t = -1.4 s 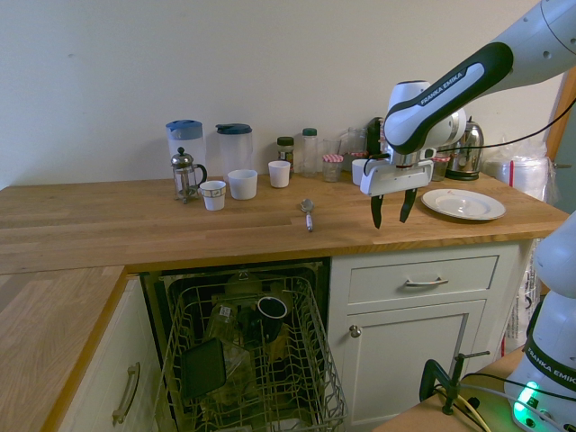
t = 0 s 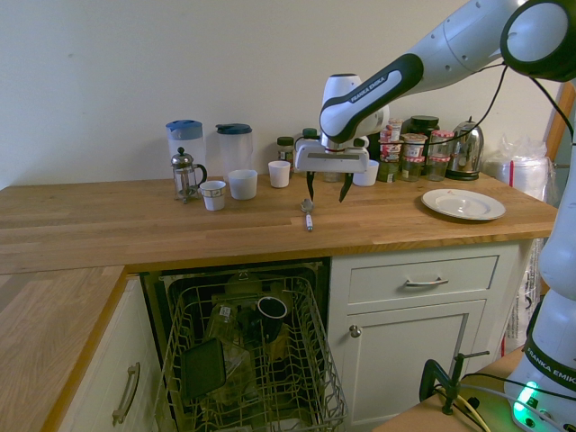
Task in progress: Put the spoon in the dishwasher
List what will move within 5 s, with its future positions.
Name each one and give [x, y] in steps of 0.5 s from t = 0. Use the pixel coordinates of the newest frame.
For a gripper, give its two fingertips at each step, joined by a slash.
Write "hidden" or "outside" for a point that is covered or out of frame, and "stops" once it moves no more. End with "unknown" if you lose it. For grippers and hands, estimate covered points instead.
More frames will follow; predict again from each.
metal spoon with white handle: [308, 214] [308, 214] [308, 214] [308, 214] [308, 214] [308, 214] [309, 214] [310, 208] [314, 211] [310, 222] [299, 248]
robot gripper: [312, 201]/[340, 202] [302, 206]/[330, 207] [294, 211]/[321, 213] [294, 213]/[322, 215] [296, 215]/[321, 217] [301, 216]/[317, 217] [307, 215]/[313, 216] [308, 210]/[312, 211] [312, 213]/[316, 213] [308, 223]/[312, 223] [296, 249]/[301, 249]

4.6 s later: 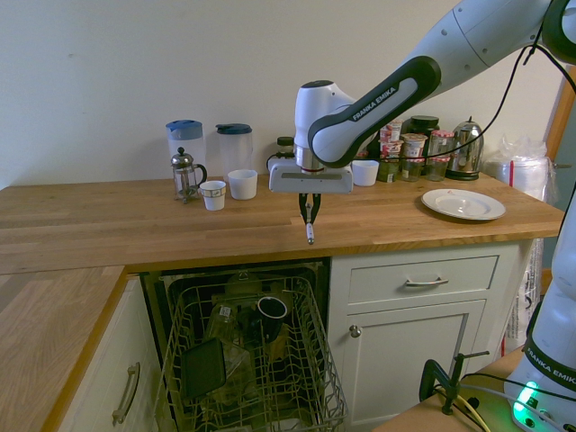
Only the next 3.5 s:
metal spoon with white handle: [310, 224] [297, 255] [292, 294] [288, 335] [289, 359] [287, 375] [281, 385] [277, 391]
robot gripper: [307, 225]/[311, 225] [293, 255]/[299, 255] [288, 294]/[294, 294] [284, 333]/[290, 333] [284, 357]/[291, 357] [283, 365]/[295, 364] [277, 359]/[301, 357] [273, 355]/[305, 353]

